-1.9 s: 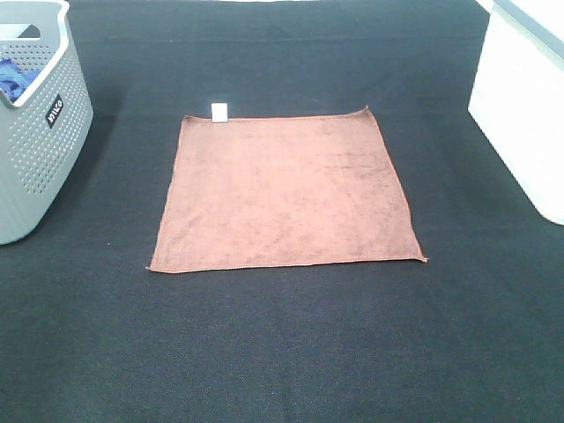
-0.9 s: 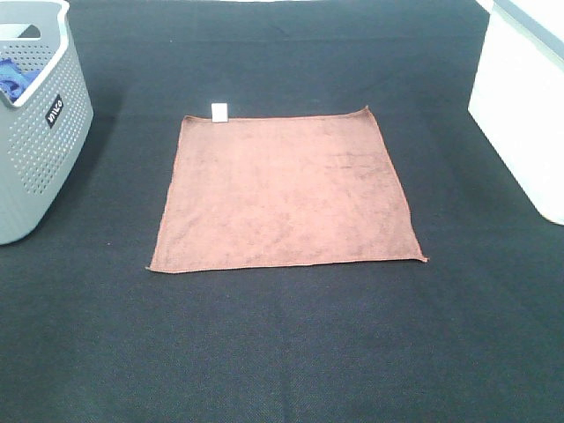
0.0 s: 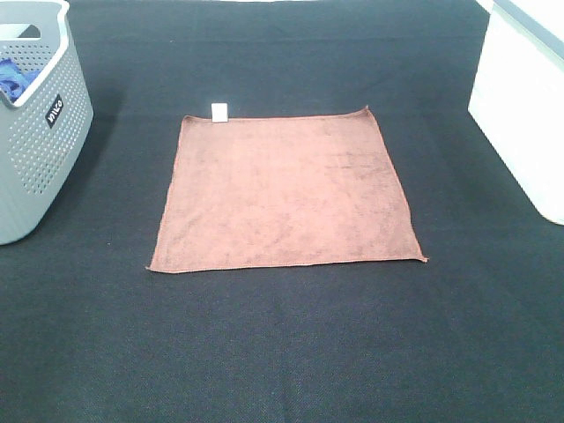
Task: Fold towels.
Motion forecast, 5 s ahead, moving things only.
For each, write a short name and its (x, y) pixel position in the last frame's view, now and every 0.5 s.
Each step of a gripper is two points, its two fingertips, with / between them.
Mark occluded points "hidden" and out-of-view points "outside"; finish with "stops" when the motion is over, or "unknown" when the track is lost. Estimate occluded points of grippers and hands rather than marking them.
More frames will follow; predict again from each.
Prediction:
left gripper: outside outside outside outside outside outside (104, 212)/(66, 243) (153, 217)/(118, 244) (170, 226)/(133, 250) (190, 239)/(159, 258) (203, 249)/(190, 259)
right gripper: outside outside outside outside outside outside (497, 175)/(517, 188) (435, 189)/(491, 211) (405, 210)/(455, 231) (391, 226)/(430, 243) (385, 234)/(401, 244)

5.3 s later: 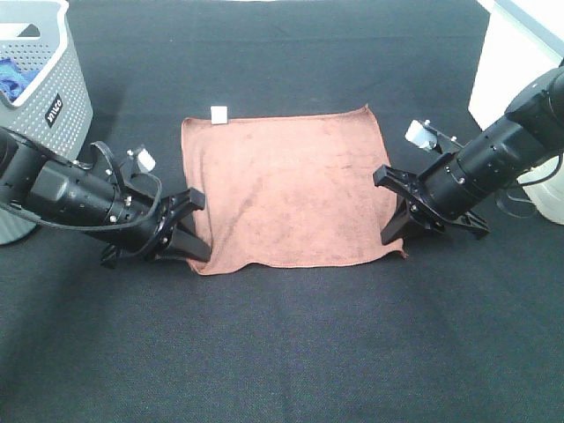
orange towel: (291, 192) (285, 216) (279, 230) (276, 208) (276, 184) (278, 187) (278, 189) (278, 189) (279, 189) (265, 187) (228, 183)
left gripper: (211, 255)/(207, 260) (180, 288)/(175, 293) (166, 293)/(161, 299) (166, 214)/(161, 221) (175, 147)/(170, 153) (194, 159)/(190, 165) (204, 166)/(200, 170) (197, 179)/(175, 188) (193, 196)/(162, 207) (173, 188)/(168, 192) (137, 156)/(132, 161)
right gripper: (382, 239)/(385, 244) (395, 262)/(399, 266) (402, 266)/(406, 271) (389, 199)/(393, 204) (369, 137)/(375, 141) (355, 147)/(375, 157) (354, 165)/(396, 182) (365, 177)/(413, 195) (367, 182)/(414, 198) stops

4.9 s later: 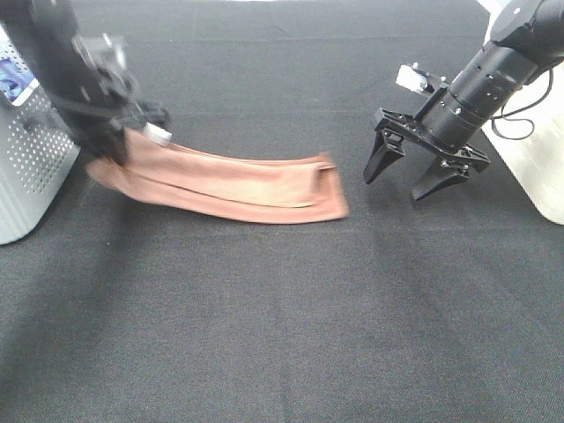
orange towel: (225, 183) (249, 185) (268, 186) (279, 187) stops
left gripper: (126, 159)/(121, 164) (209, 138)/(203, 142) (284, 144)/(266, 151) (323, 139)/(289, 149) (288, 98)/(250, 109) (247, 97)/(212, 108) (246, 105)/(210, 115) outside outside outside outside
right gripper: (367, 182)/(414, 198) (367, 182)/(414, 198) (364, 181)/(412, 197) (353, 169)/(399, 192) (315, 145)/(354, 177) (268, 141)/(299, 172) (310, 166)/(341, 197) (365, 137)/(406, 166) (429, 73)/(486, 97) (480, 21)/(551, 42) outside

